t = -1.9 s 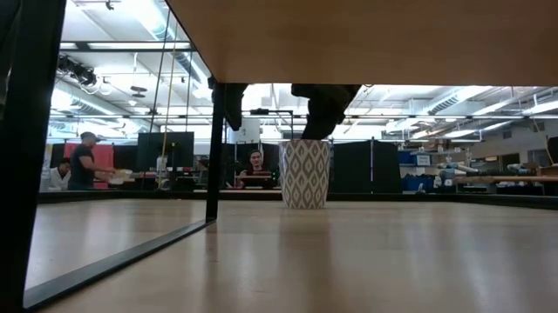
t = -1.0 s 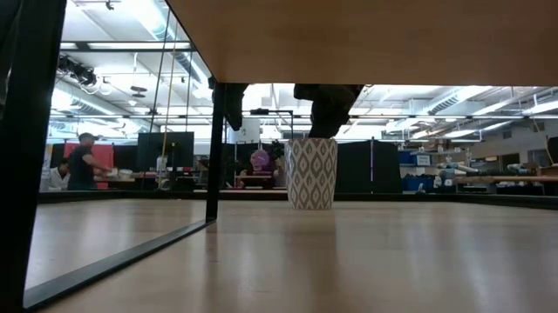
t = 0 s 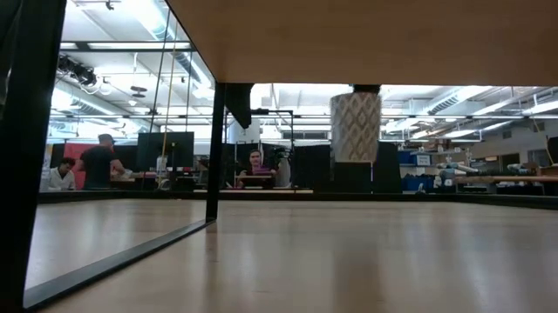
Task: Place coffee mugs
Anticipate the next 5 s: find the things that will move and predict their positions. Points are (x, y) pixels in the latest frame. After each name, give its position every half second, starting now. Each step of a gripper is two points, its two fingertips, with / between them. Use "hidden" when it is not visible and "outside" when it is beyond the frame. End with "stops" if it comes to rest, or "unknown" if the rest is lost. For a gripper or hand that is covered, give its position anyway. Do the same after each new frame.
white and gray patterned mug: (356, 128) (412, 83) hidden hidden hidden hidden hidden hidden hidden hidden hidden
left gripper: (245, 129)/(250, 123) (249, 128)/(255, 123) (251, 127)/(257, 122) (253, 127)/(259, 122) stops
right gripper: (357, 110)/(362, 109) (411, 65)/(416, 65) outside outside outside outside outside outside outside outside outside

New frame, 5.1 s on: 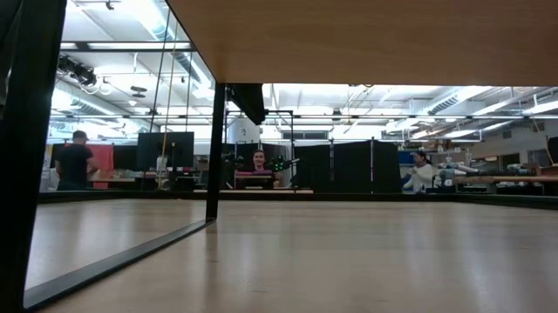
left gripper: (258, 125)/(264, 120) (233, 77)/(239, 70) (197, 54)/(199, 44) (162, 43)/(159, 31) (141, 55)/(137, 42) (142, 69)/(139, 57) (152, 82)/(149, 71) (154, 87)/(151, 76) stops

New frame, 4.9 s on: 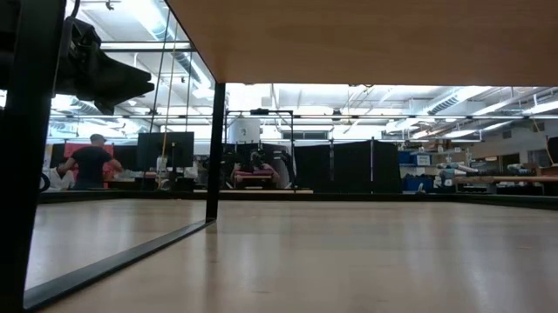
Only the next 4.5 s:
right gripper: outside outside (427, 71)/(430, 61) (427, 83)/(430, 73) (426, 88)/(430, 77) stops

